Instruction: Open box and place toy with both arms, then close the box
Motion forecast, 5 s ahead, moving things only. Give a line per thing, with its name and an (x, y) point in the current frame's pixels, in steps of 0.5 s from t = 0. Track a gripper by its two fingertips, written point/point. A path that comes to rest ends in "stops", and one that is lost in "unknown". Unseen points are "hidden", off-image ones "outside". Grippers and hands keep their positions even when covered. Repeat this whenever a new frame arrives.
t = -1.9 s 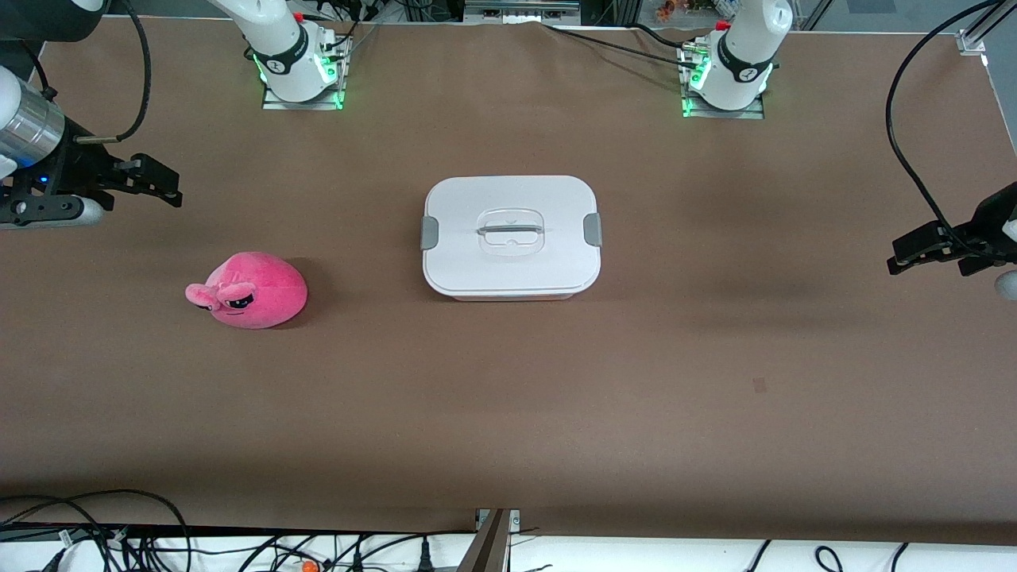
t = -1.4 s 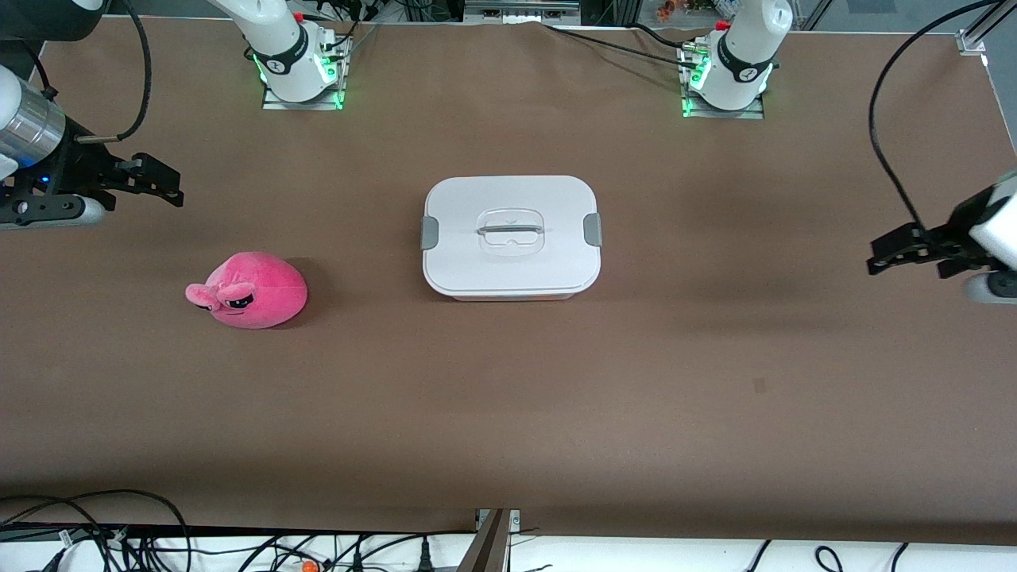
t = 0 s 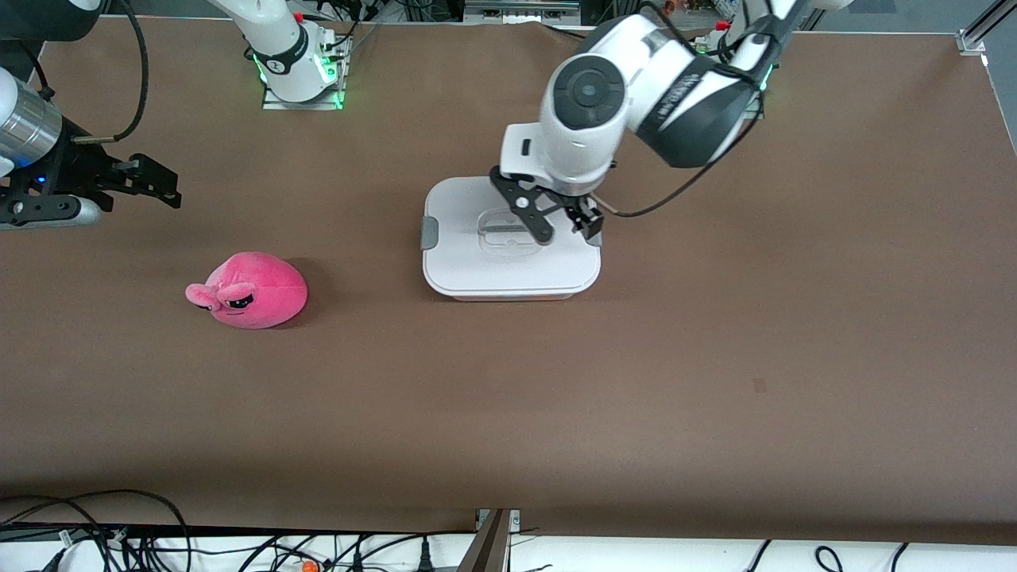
white box lid with handle: (510, 235) (510, 235) (510, 235) (510, 235) (510, 237) (529, 242) (598, 260) (703, 287) (808, 315) (828, 315) (832, 311)
robot's left gripper: (544, 186)/(577, 227) (506, 193)/(522, 234) (506, 207)/(513, 248) (509, 213)/(514, 245) (510, 228)/(510, 231) (514, 223)/(514, 226) (625, 272)/(626, 276) (807, 307)/(810, 310) (847, 310)/(849, 314) (842, 304)/(844, 308) (846, 301)/(847, 305)
robot's right gripper: (113, 205)/(175, 202) (114, 206)/(176, 203) (114, 206)/(176, 203) (115, 207)/(177, 204) (116, 208)/(178, 205) (121, 213)/(182, 210) (124, 218)/(185, 215) (135, 234)/(194, 232) (148, 255)/(204, 253) (186, 270)/(237, 268) (188, 262)/(236, 258)

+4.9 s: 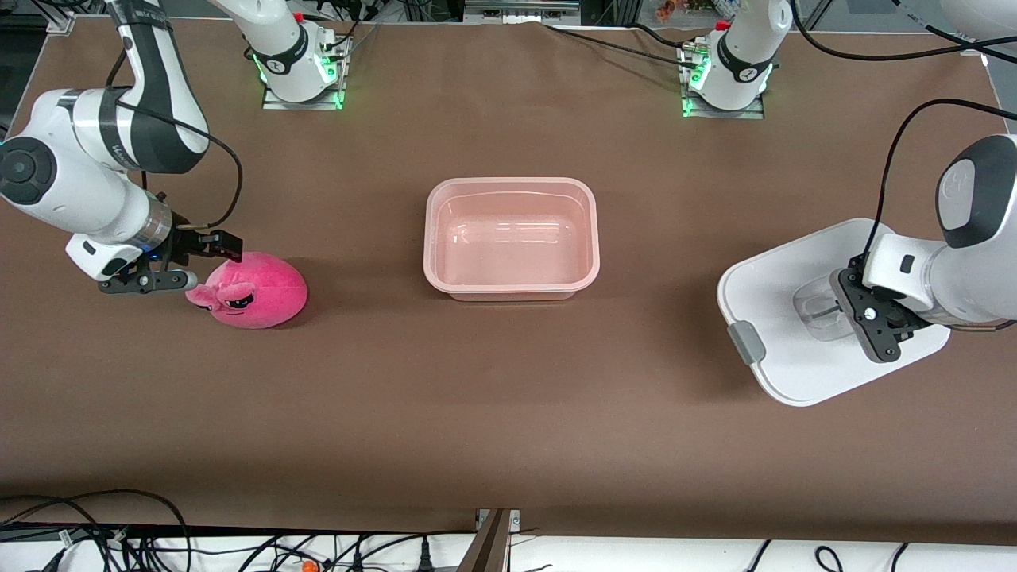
pink plush toy: (249, 291) (249, 291) (250, 291) (257, 291) (276, 288) (325, 250) (377, 239) (429, 228) (478, 219) (487, 234) (496, 248)
robot's right gripper: (188, 260)/(236, 257) (196, 268)/(242, 264) (207, 282)/(250, 279) (227, 284)/(240, 283) (248, 284)/(253, 283) (299, 245)/(304, 244) (391, 212)/(395, 209) (453, 206)/(456, 203) (481, 209)/(483, 206) (485, 233)/(489, 227) (485, 247)/(509, 221)

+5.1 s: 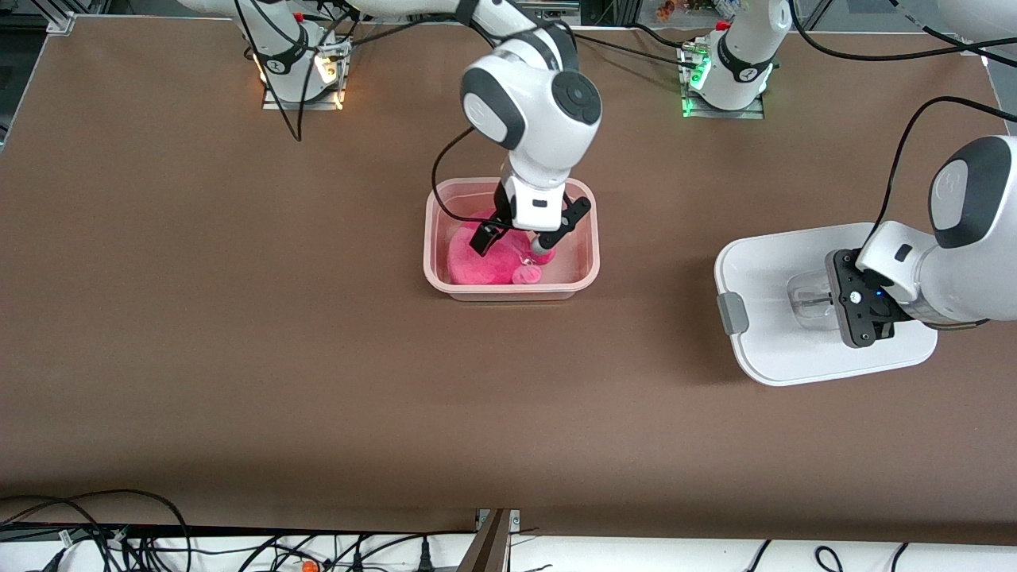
white box lid with handle: (826, 304) (758, 293) (690, 282) (605, 256) (534, 235) (515, 234) stops
robot's left gripper: (837, 297)/(838, 301) (792, 293)/(793, 297) (706, 280)/(706, 284) (605, 249)/(604, 253) (526, 224)/(526, 228) (519, 226)/(519, 229) (514, 228)/(515, 232) (510, 224)/(510, 227) (510, 225)/(510, 228) (511, 223)/(512, 233) (520, 222)/(525, 261)
robot's right gripper: (478, 251)/(510, 223) (393, 240)/(446, 215) (228, 226)/(292, 215) (152, 200)/(212, 197) (144, 191)/(204, 190) (134, 192)/(195, 192) (116, 185)/(178, 185) (118, 183)/(181, 182) (129, 192)/(190, 188) (130, 193)/(191, 189) (137, 193)/(200, 187)

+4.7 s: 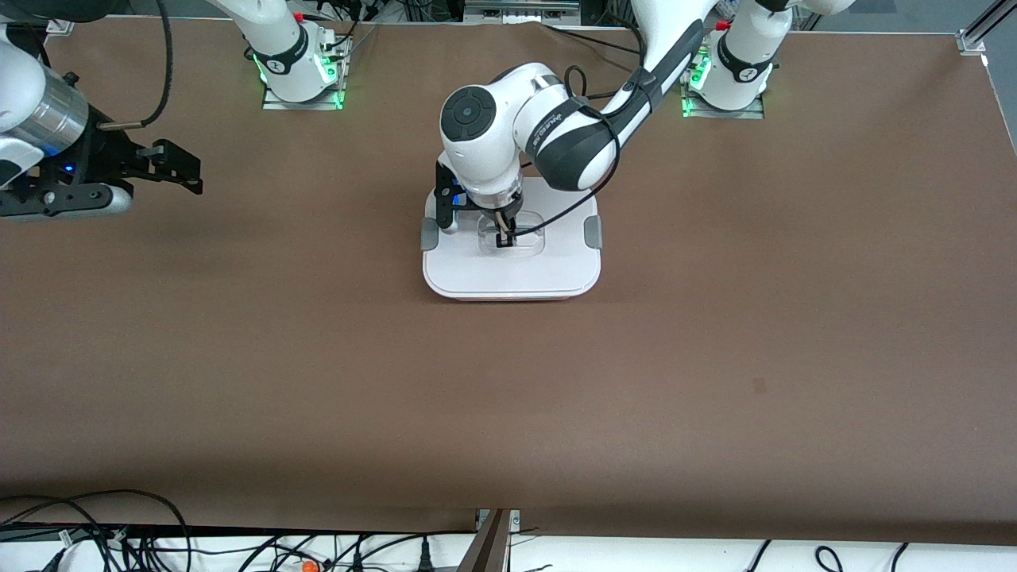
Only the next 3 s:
robot's left gripper: (511, 220)/(512, 241) (539, 230)/(552, 277) (636, 271)/(667, 319) (778, 303)/(833, 346) (926, 289)/(1006, 320) (897, 244)/(970, 259) (883, 222)/(952, 229)

